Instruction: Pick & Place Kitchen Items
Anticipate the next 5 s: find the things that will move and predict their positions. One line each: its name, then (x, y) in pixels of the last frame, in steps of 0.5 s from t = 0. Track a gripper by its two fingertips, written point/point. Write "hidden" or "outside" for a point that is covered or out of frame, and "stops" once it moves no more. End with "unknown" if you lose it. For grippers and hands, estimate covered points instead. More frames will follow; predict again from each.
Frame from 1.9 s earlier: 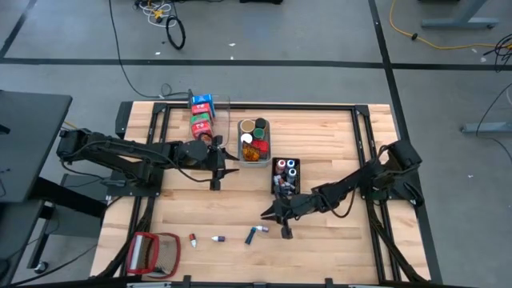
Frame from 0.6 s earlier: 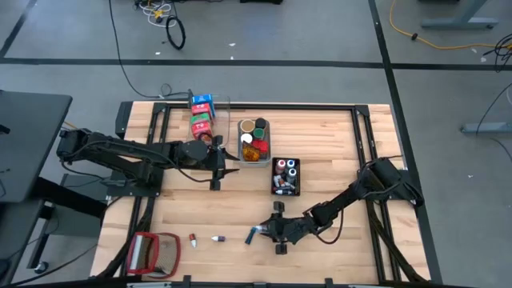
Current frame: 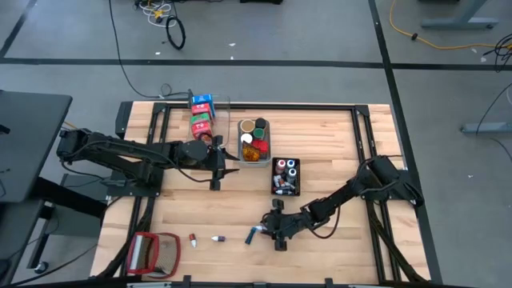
small purple bottle with white cap: (262, 229) (262, 221) (271, 204) (282, 189) (282, 188) (281, 188) (281, 187) hidden hidden (281, 187) (281, 187)
robot's left gripper: (240, 160)/(239, 169) (239, 165)/(238, 174) (239, 167)/(237, 176) (240, 166)/(238, 176) (240, 166)/(239, 175) (240, 166)/(239, 175) (241, 173)/(239, 182) (238, 196)/(234, 205) (228, 218)/(224, 227) (211, 227)/(206, 235) (199, 231)/(192, 237)
robot's right gripper: (261, 232)/(261, 222) (259, 223)/(259, 219) (262, 214)/(263, 210) (288, 189)/(290, 184) (286, 193)/(289, 185) (279, 193)/(281, 185) (263, 188)/(265, 180) (257, 202)/(257, 189) (249, 220)/(246, 207) (249, 217)/(245, 205) (248, 216)/(245, 203)

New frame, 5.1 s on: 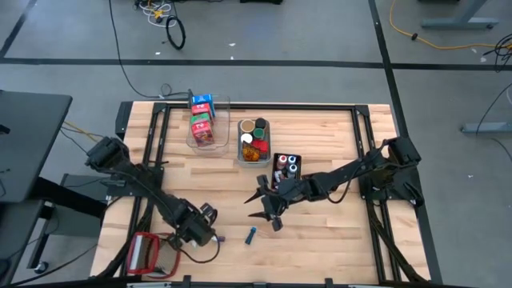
small red bottle with white cap: (193, 240) hidden hidden hidden hidden hidden hidden (265, 183) (272, 181) (279, 179) (279, 179)
robot's left gripper: (199, 231)/(192, 237) (205, 236)/(196, 240) (198, 239)/(190, 243) (202, 236)/(195, 240) (213, 227)/(207, 231) (225, 216)/(222, 221) (248, 197)/(246, 202) (273, 180)/(272, 185) (281, 179)/(279, 184) (283, 177)/(282, 183) (287, 175)/(286, 185)
robot's right gripper: (248, 215)/(244, 203) (248, 213)/(244, 201) (248, 213)/(244, 200) (248, 212)/(244, 200) (248, 212)/(244, 200) (249, 209)/(246, 197) (276, 204)/(273, 192) (291, 183)/(294, 172) (293, 176)/(297, 165) (292, 177)/(296, 166) (287, 176)/(292, 165)

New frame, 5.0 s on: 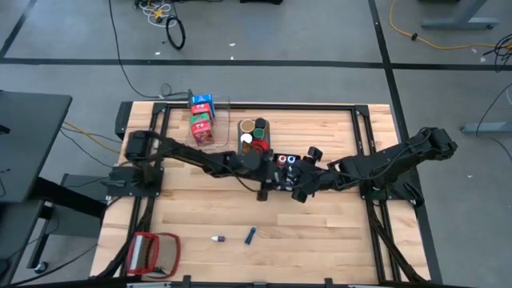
teal tube with blue cap: (250, 235) (250, 235) (250, 235) (250, 235) (250, 235) (250, 235) (250, 235) (252, 231) (265, 210) (279, 185) hidden
robot's left gripper: (287, 175)/(286, 185) (257, 164)/(258, 175) (233, 172)/(232, 183) (232, 179)/(231, 189) stops
robot's right gripper: (287, 176)/(292, 165) (286, 178)/(290, 167) (272, 179)/(277, 167) (252, 203)/(250, 190) (253, 235)/(247, 224) (253, 245)/(246, 236) (257, 236)/(251, 229) (256, 237)/(253, 233) (273, 203)/(273, 199) (291, 184)/(292, 180) (284, 188)/(287, 178)

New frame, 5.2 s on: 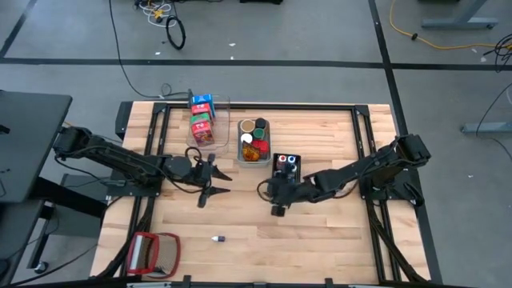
small dark violet bottle with white cap: (218, 238) (218, 238) (218, 238) (218, 238) (218, 238) (218, 238) (218, 238) hidden hidden (254, 202) (263, 182)
robot's left gripper: (232, 180)/(230, 190) (229, 195)/(226, 204) (224, 208)/(219, 219) (219, 215)/(214, 225) (218, 224)/(214, 233) (228, 236)/(223, 246) (225, 230)/(221, 242) (226, 225)/(224, 233) (234, 213)/(233, 218) (260, 202)/(259, 208) (274, 180)/(273, 185)
robot's right gripper: (265, 191)/(268, 181) (246, 190)/(247, 180) (246, 189)/(248, 179) (248, 190)/(249, 180) (248, 185)/(249, 175) (251, 192)/(251, 182) (257, 201)/(256, 192) (256, 198)/(255, 189) (277, 202)/(277, 193) (300, 196)/(301, 187) (314, 182)/(317, 174)

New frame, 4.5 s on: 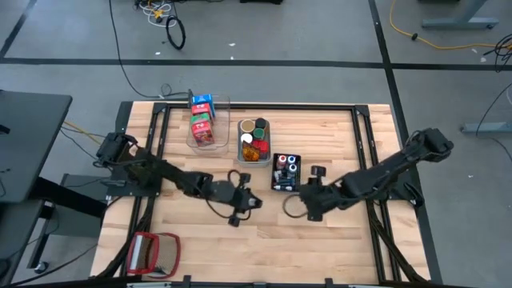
small dark violet bottle with white cap: (254, 202) (263, 182) (274, 174) (278, 175) stops
robot's left gripper: (260, 202)/(259, 208) (274, 180)/(273, 185) (280, 172)/(279, 178) (284, 173)/(284, 179) (283, 173)/(283, 182) (256, 152)/(258, 161) (220, 142)/(222, 151) (205, 147)/(208, 155) (195, 142)/(198, 150) (192, 142)/(195, 150) (195, 146)/(198, 153)
robot's right gripper: (300, 196)/(301, 187) (314, 182)/(317, 174) (304, 187)/(305, 177) (303, 189)/(304, 179) (303, 188)/(304, 179) (300, 170)/(304, 160) (305, 168)/(308, 158) (318, 191)/(316, 181) (327, 195)/(323, 185) (338, 198)/(333, 188) (337, 195)/(333, 185)

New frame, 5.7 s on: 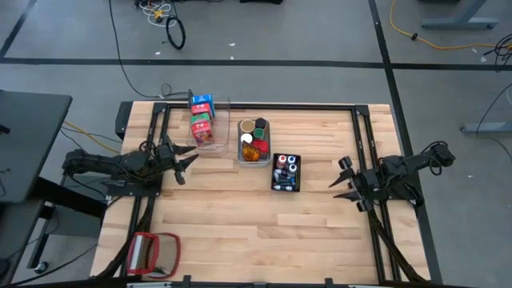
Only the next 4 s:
robot's right gripper: (333, 197)/(329, 187) (329, 192)/(326, 183) (325, 184)/(323, 174) stops

